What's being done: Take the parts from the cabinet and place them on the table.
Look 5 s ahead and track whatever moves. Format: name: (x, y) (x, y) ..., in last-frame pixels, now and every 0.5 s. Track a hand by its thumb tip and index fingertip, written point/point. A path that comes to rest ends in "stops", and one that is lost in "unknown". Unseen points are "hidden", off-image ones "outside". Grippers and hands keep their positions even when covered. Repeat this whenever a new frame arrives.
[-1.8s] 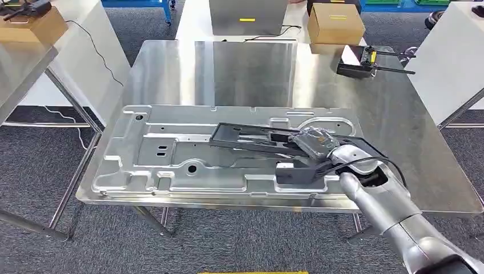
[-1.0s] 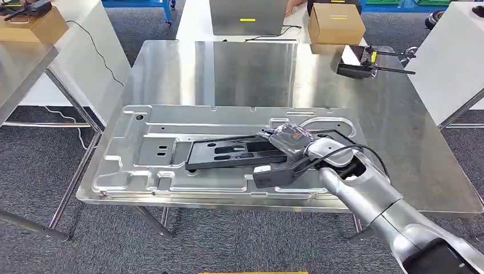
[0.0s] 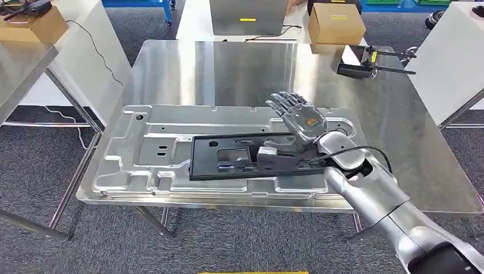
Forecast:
black plastic panel: (271, 154) (271, 154) (269, 154) (256, 154) (250, 153) (252, 150) (255, 147) (270, 141) (268, 133) (264, 126) (264, 118)
silver five-fingered robot hand: (264, 143)/(266, 101) (265, 139)/(270, 85) (263, 138)/(271, 75) (251, 149)/(255, 88) (242, 157)/(243, 97) (238, 162)/(237, 102) (233, 167)/(231, 107) (238, 166)/(235, 107) (235, 169)/(231, 108) (229, 170)/(224, 109) (228, 169)/(223, 110)

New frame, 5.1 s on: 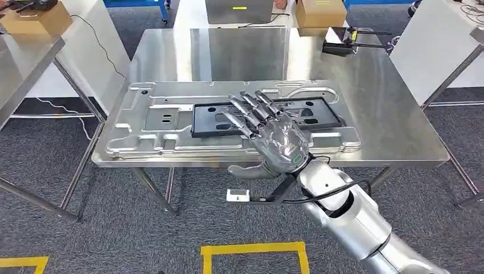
black plastic panel: (264, 117) (279, 111) (282, 104) (283, 97) (281, 91) (277, 84) (266, 78) (272, 74) (274, 71) (272, 70) (269, 68)
silver five-fingered robot hand: (228, 169)/(223, 111) (229, 169)/(224, 110) (223, 173)/(218, 112) (216, 176)/(209, 116) (213, 176)/(205, 115) (210, 177)/(201, 116) (213, 189)/(204, 133) (244, 228)/(240, 194) (262, 252)/(262, 230) outside outside

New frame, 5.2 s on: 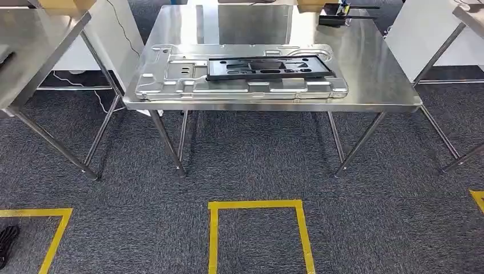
black plastic panel: (268, 67) (270, 67) (271, 67) (268, 64) (269, 58) (272, 51) (277, 46) (282, 41) (294, 38) (332, 42) (370, 46)

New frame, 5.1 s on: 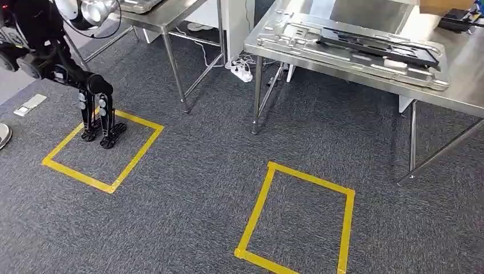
black plastic panel: (378, 47) (430, 62) (473, 76) hidden hidden hidden hidden hidden hidden hidden hidden

